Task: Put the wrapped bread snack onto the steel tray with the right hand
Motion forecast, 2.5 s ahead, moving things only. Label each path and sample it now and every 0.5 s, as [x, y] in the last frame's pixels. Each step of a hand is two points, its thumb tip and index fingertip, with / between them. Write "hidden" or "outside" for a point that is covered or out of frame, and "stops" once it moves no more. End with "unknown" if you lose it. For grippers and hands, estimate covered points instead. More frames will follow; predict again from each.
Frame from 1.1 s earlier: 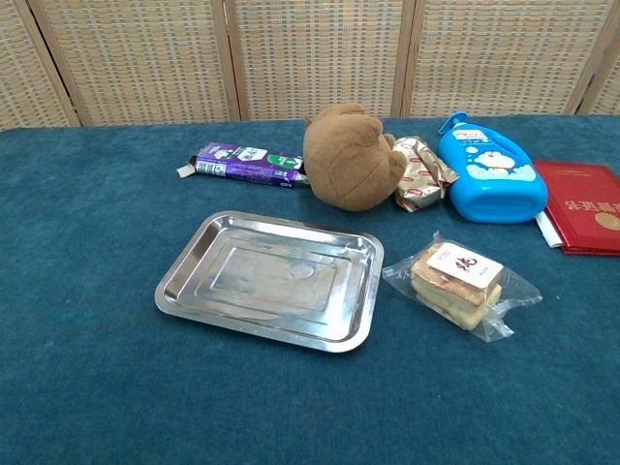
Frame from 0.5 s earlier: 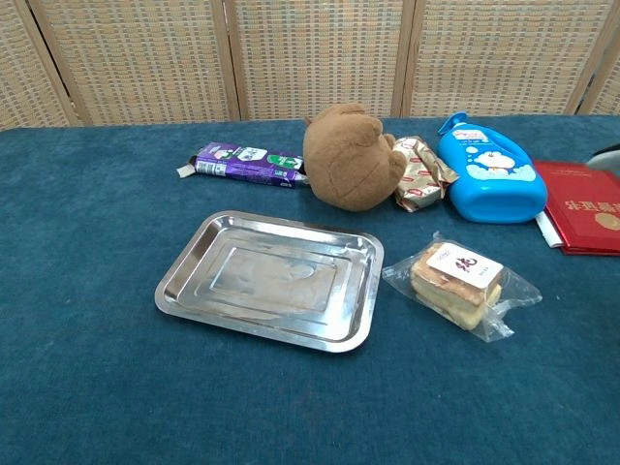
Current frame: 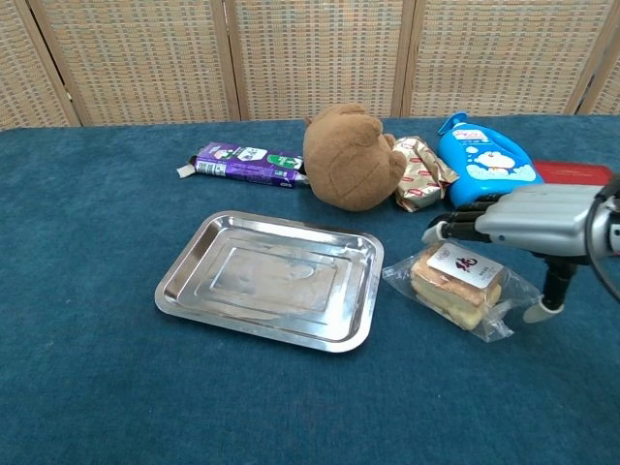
wrapped bread snack: [459, 285] [430, 274] [333, 250] [260, 261] [263, 265] [265, 269]
five-fingered robot hand: [530, 316]/[427, 237] [471, 293]/[395, 239] [373, 266]/[297, 217] [294, 271]/[224, 230] outside outside

